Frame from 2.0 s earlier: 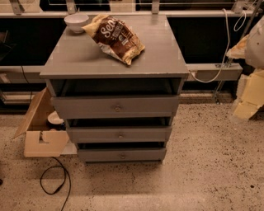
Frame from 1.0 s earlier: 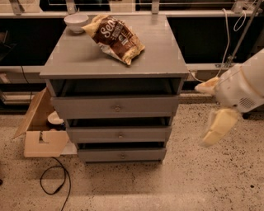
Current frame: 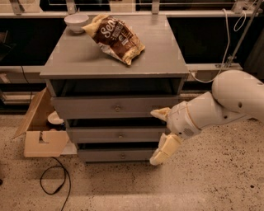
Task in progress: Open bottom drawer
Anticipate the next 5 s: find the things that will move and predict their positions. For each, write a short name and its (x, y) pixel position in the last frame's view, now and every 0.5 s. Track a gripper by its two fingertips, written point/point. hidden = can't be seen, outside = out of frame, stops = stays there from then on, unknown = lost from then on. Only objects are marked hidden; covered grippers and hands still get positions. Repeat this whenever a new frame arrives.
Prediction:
robot gripper with yellow fingers: (151, 113)/(152, 163) (147, 127)/(145, 172) (143, 142)/(138, 181) (144, 145)/(139, 182) (145, 149)/(140, 183) (146, 153)/(141, 184) (146, 155)/(143, 185) (145, 154)/(142, 184) (141, 152)/(140, 182) (138, 151)/(139, 181) (136, 148)/(138, 177)

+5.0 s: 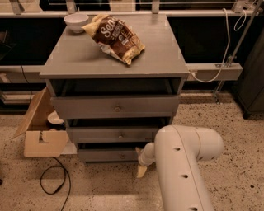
grey bottom drawer: (122, 152) (122, 152) (122, 152) (122, 154) (121, 156) (121, 158) (121, 158) (121, 158) (121, 158) (121, 158) (121, 162)
robot gripper with yellow fingers: (136, 148)/(138, 177) (135, 147)/(137, 172) (136, 148)/(137, 163) (136, 151)/(137, 164) (136, 154)/(136, 166) (136, 153)/(136, 168) (135, 145)/(137, 174) (134, 146)/(136, 175) (135, 152)/(136, 181) (136, 156)/(137, 183) (137, 164)/(137, 182)

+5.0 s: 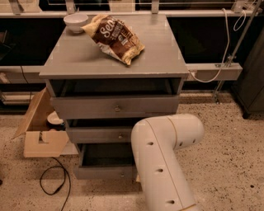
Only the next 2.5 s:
grey bottom drawer: (121, 162) (121, 167) (121, 170) stops
robot gripper with yellow fingers: (137, 164)/(137, 182) (138, 175)/(138, 185) (139, 181)/(139, 190) (140, 180)/(140, 195) (142, 178)/(140, 200) (143, 177)/(141, 203)

